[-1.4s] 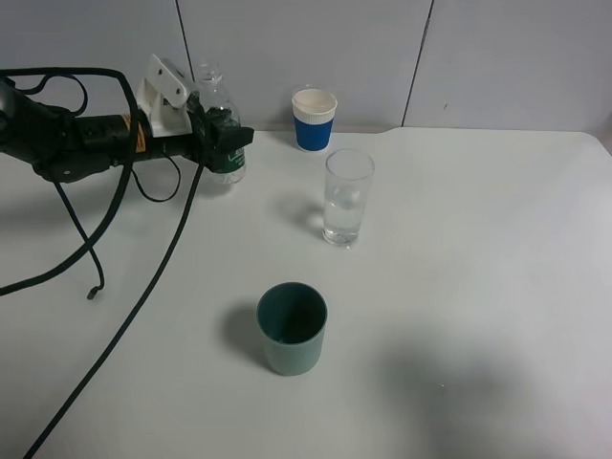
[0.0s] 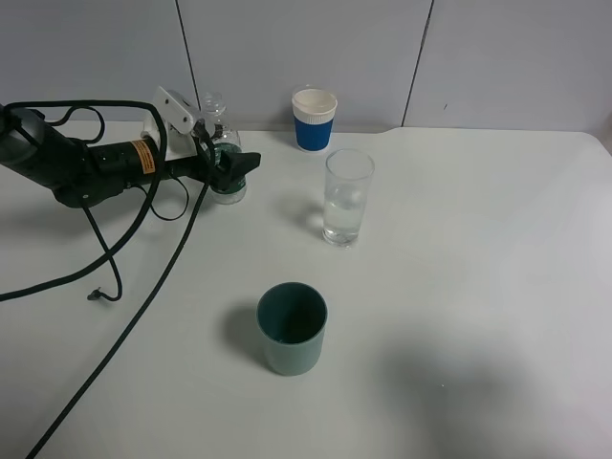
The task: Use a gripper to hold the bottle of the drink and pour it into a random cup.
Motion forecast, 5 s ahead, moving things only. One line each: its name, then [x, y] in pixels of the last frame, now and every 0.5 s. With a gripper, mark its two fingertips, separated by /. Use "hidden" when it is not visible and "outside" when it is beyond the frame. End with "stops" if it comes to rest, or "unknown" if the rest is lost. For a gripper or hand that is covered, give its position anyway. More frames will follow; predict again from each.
black gripper: [260, 159]/[239, 140] [256, 142]/[230, 129] [221, 133]/[203, 125] [161, 131]/[148, 124] outside outside outside outside outside outside outside

